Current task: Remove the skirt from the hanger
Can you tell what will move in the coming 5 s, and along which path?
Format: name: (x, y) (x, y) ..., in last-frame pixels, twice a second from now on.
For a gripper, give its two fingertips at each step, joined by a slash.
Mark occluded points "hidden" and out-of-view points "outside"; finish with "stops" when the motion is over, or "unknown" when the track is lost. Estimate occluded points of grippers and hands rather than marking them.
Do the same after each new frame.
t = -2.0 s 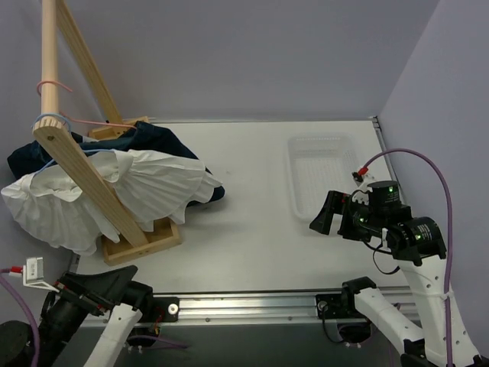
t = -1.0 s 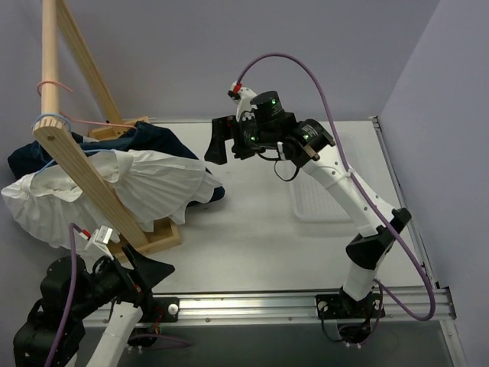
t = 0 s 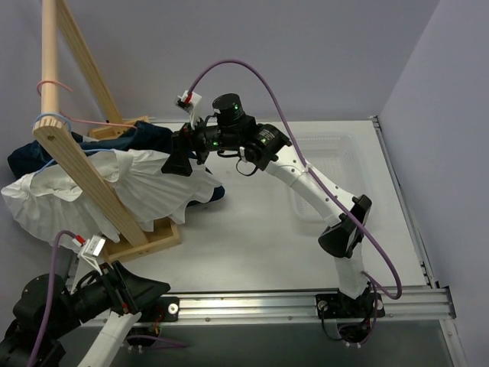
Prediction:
white ruffled skirt: (109, 195) (108, 196) (109, 187) (100, 178) (107, 179) (131, 176) (150, 171) (182, 190) (204, 207) (211, 215) (211, 217)
blue wire hanger: (83, 164) (82, 164) (81, 150) (82, 129) (88, 130) (109, 125) (131, 121) (158, 147) (180, 164) (185, 169) (182, 172)
robot's left gripper: (156, 282)/(170, 283) (154, 282)/(168, 285) (157, 284)/(171, 285) (157, 286)/(170, 287) (153, 269)/(170, 270) (151, 247)/(172, 251) (150, 215)/(173, 221) (158, 173)/(182, 178) (165, 160)/(187, 163) (174, 151)/(194, 152) (185, 150)/(202, 151)
robot's right gripper: (162, 167)/(174, 149) (148, 176)/(154, 166) (142, 174)/(142, 174) (142, 161)/(142, 161) (148, 165)/(148, 165) (166, 151)/(166, 151) (185, 153)/(185, 153) (210, 173)/(210, 173) (236, 200)/(236, 200) (238, 206)/(238, 206) (234, 211)/(234, 211)

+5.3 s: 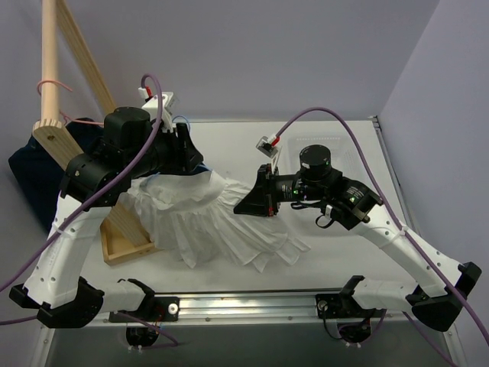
white ruffled skirt: (212, 218) (207, 219) (205, 222) (202, 224) (197, 225) (195, 226) (195, 226) (195, 226) (195, 226) stops
blue wire hanger: (181, 173) (180, 177) (180, 182) (179, 185) (177, 188) (176, 190) (177, 190) (179, 190) (180, 190) (181, 190) (177, 193)
robot's left gripper: (186, 155)/(203, 157) (189, 158)/(192, 159) (186, 162)/(189, 162) (183, 165)/(186, 166) (181, 169)/(184, 169) (179, 170)/(183, 171) (180, 171)/(183, 172) (182, 172)/(185, 172) (183, 171)/(186, 172) (184, 172)/(187, 172) (180, 172)/(183, 173)
robot's right gripper: (234, 208)/(234, 208) (228, 204)/(238, 197) (226, 190)/(246, 186) (196, 193)/(226, 182) (203, 194)/(236, 189) (201, 199)/(229, 194) (197, 196)/(225, 192) (202, 198)/(219, 195) (210, 199)/(219, 198) (219, 201)/(219, 201) (241, 208)/(241, 208)

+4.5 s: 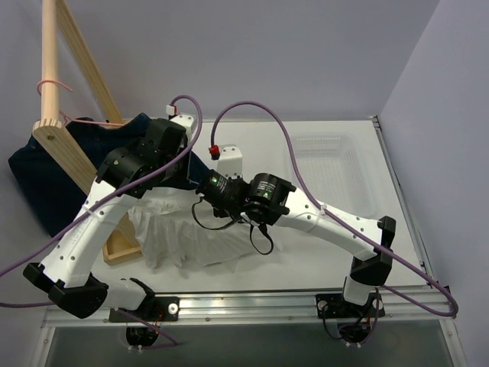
white ruffled skirt: (196, 226) (198, 228) (203, 228) (207, 231) (203, 232) (207, 234) (210, 244) (220, 239) (279, 190) (327, 155) (347, 142)
blue wire hanger: (181, 190) (177, 193) (176, 196) (176, 197) (178, 197) (186, 194) (202, 185) (201, 187) (192, 206) (188, 221) (186, 227)
white plastic basket: (329, 177) (329, 177) (329, 177) (329, 177) (329, 177) (329, 177) (329, 177) (329, 177) (334, 176) (338, 175) (339, 174)
robot's left gripper: (184, 172)/(187, 172) (180, 172)/(183, 172) (175, 174)/(179, 175) (178, 175)/(181, 176) (181, 171)/(184, 171) (176, 169)/(179, 169) (181, 160)/(184, 160) (196, 147)/(197, 147) (192, 163)/(193, 164) (206, 184)/(207, 184) (205, 191)/(206, 191)
robot's right gripper: (219, 201)/(219, 201) (239, 208)/(239, 208) (258, 213)/(258, 213) (272, 220)/(272, 220) (261, 214)/(261, 214) (254, 205)/(254, 205) (260, 211)/(260, 211) (251, 204)/(251, 204) (320, 122)/(320, 122) (358, 80)/(358, 80) (392, 50)/(392, 50)

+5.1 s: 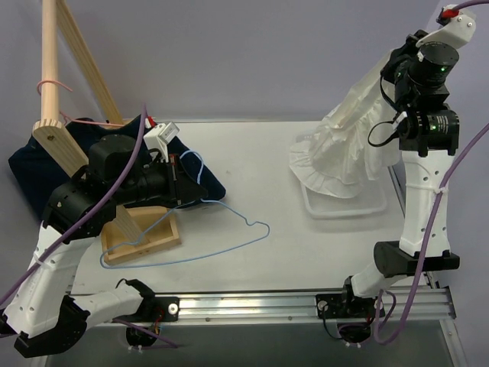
white ruffled skirt: (350, 138) (339, 159) (335, 170) stops
blue wire hanger: (186, 227) (183, 231) (182, 233) (182, 231) (191, 221) (199, 214) (200, 206) (200, 197) (202, 190) (210, 194) (217, 185)
robot's left gripper: (206, 191)/(207, 192) (204, 195)/(205, 195) (203, 198)/(204, 198) (203, 198)/(204, 198) (213, 189)/(214, 190) (221, 183)/(222, 183) (225, 170)/(226, 170) (216, 153)/(216, 153) (215, 153)/(215, 153) (210, 157)/(219, 153) (197, 163)/(212, 158)
robot's right gripper: (397, 50)/(397, 50) (370, 82)/(370, 82) (342, 142)/(355, 149) (334, 135)/(360, 146) (306, 151)/(322, 156) (274, 189)/(281, 188) (281, 203)/(283, 199) (285, 209)/(285, 206) (284, 205)/(284, 205) (285, 199)/(285, 199) (288, 191)/(288, 191)

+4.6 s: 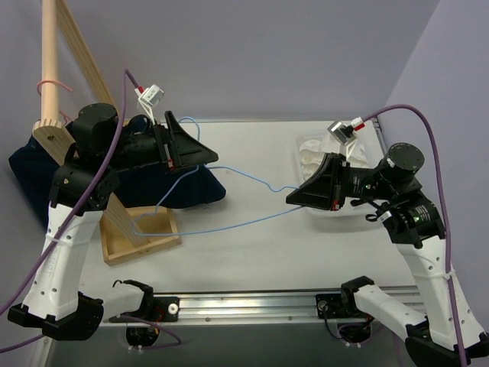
blue wire hanger: (210, 192) (219, 182) (228, 173) (205, 153) (183, 150) (164, 151) (161, 151) (138, 133) (110, 134) (99, 146) (93, 154)
robot's left gripper: (207, 159)/(218, 155) (194, 164)/(211, 161) (184, 202)/(205, 210) (177, 232)/(197, 241) (171, 247)/(191, 256) (169, 256)/(188, 265) (163, 261)/(180, 272) (164, 267)/(181, 276) stops
robot's right gripper: (286, 196)/(286, 196) (289, 193)/(289, 193) (287, 178)/(287, 178) (274, 150)/(274, 150) (241, 136)/(241, 136) (214, 117)/(214, 117) (209, 121)/(209, 121) (204, 92)/(204, 92) (166, 107)/(166, 107) (162, 122)/(162, 122) (164, 145)/(164, 145)

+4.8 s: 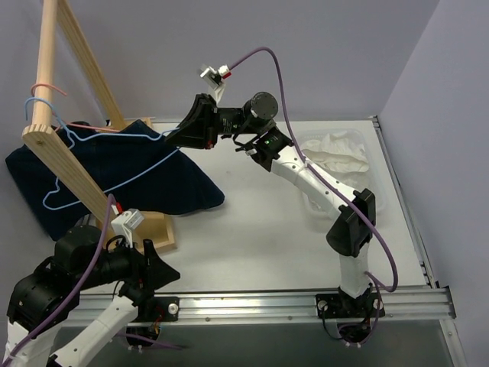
blue wire hanger: (95, 154) (89, 154) (83, 155) (76, 154) stops
robot's right gripper: (164, 142)/(164, 142) (159, 171)/(158, 162) (163, 169)/(168, 155) (171, 122)/(184, 111) (157, 141)/(167, 132) (158, 141)/(168, 130) (161, 134)/(171, 121) (152, 144)/(161, 131) (150, 148)/(157, 137) (149, 148)/(150, 144) (145, 150)/(145, 150)

